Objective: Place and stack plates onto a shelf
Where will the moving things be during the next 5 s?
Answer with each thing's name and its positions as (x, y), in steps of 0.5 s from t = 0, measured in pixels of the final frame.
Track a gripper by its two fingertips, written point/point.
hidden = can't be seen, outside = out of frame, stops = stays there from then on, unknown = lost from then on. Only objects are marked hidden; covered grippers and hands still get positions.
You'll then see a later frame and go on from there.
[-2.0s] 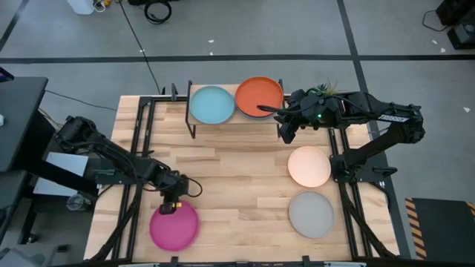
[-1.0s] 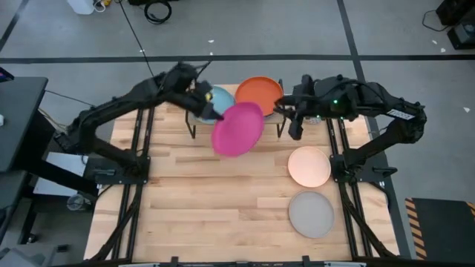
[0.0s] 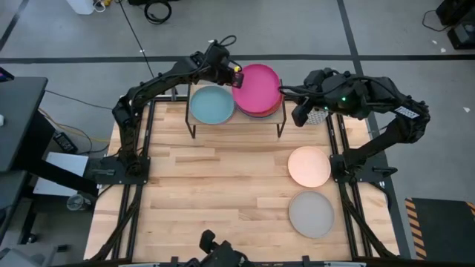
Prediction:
pale peach plate: (310, 166) (310, 166) (310, 166) (310, 166) (310, 166) (303, 172) (296, 178) (280, 172) (250, 148) (260, 154) (264, 157)
gray plate: (312, 214) (312, 214) (312, 214) (312, 214) (312, 214) (311, 221) (311, 228) (311, 232) stops
robot's left gripper: (235, 79)/(236, 80) (235, 79)/(241, 81) (242, 101)/(243, 108) (229, 121)/(230, 128) (207, 128)/(209, 135) (194, 136)/(195, 142) (191, 138)/(192, 144) (191, 132)/(192, 138) (210, 134)/(211, 144) (239, 133)/(237, 149) (251, 142)/(248, 149)
robot's right gripper: (287, 94)/(290, 89) (287, 98)/(290, 93) (292, 145)/(294, 141) (292, 171)/(293, 167) (293, 173)/(291, 167) (292, 165)/(288, 160) (288, 161)/(288, 161) (268, 158)/(268, 158) (260, 137)/(260, 137) (270, 144)/(270, 144) (275, 148)/(275, 148)

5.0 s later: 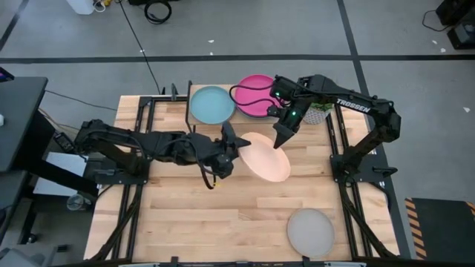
pale peach plate: (264, 157) (259, 142) (251, 127) (229, 114) (212, 104) stops
gray plate: (311, 232) (311, 232) (311, 232) (311, 232) (311, 232) (311, 232) (311, 232) (311, 232) (311, 232) (310, 232) (303, 221)
robot's left gripper: (251, 142)/(248, 149) (248, 148)/(246, 151) (234, 129)/(233, 133) (200, 111)/(200, 113) (203, 110)/(204, 111) (210, 110)/(210, 111) (218, 112)/(218, 112) (222, 122)/(222, 122) (211, 121)/(211, 122) (201, 120)/(201, 120) (201, 121)/(202, 124)
robot's right gripper: (275, 148)/(275, 148) (272, 139)/(273, 139) (271, 82)/(272, 82) (292, 69)/(294, 68) (293, 73)/(295, 72) (287, 105)/(288, 102) (293, 160)/(293, 155) (303, 201)/(302, 196) (307, 212)/(304, 205) (303, 210)/(302, 207) (301, 198)/(301, 198)

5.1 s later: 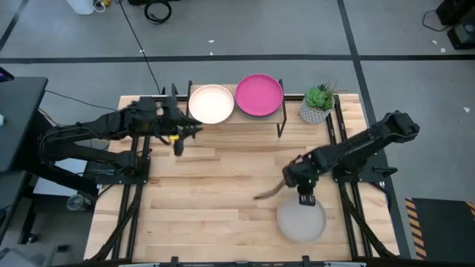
gray plate: (301, 218) (278, 194) (262, 180) (255, 180) (242, 161) (227, 137) (215, 116) (211, 109) (211, 105) stops
robot's left gripper: (203, 124)/(203, 129) (221, 155)/(219, 166) (239, 167)/(237, 177) (240, 172)/(239, 179) (239, 182)/(238, 185) (234, 175)/(233, 179) (224, 130)/(224, 132) (219, 112)/(219, 114) (222, 112)/(222, 116) (218, 113)/(220, 121) (212, 119)/(213, 123)
robot's right gripper: (300, 196)/(300, 196) (290, 183)/(291, 183) (270, 174)/(271, 174) (264, 174)/(265, 174) (263, 169)/(264, 169) (271, 138)/(271, 139) (285, 121)/(285, 122) (284, 125)/(284, 125) (284, 127)/(283, 127) (283, 129)/(283, 129) (294, 125)/(294, 125)

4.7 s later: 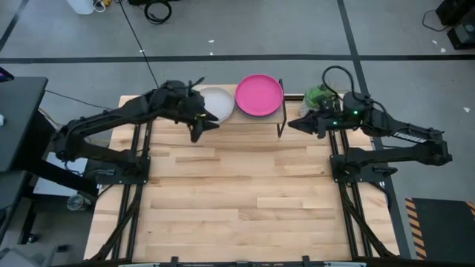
robot's left gripper: (218, 120)/(219, 126) (205, 117)/(205, 120) (187, 122)/(187, 123) (184, 128)/(184, 128) (187, 138)/(187, 138) stops
robot's right gripper: (287, 125)/(287, 124) (296, 125)/(296, 125) (301, 128)/(301, 128) (299, 133)/(299, 133) stops

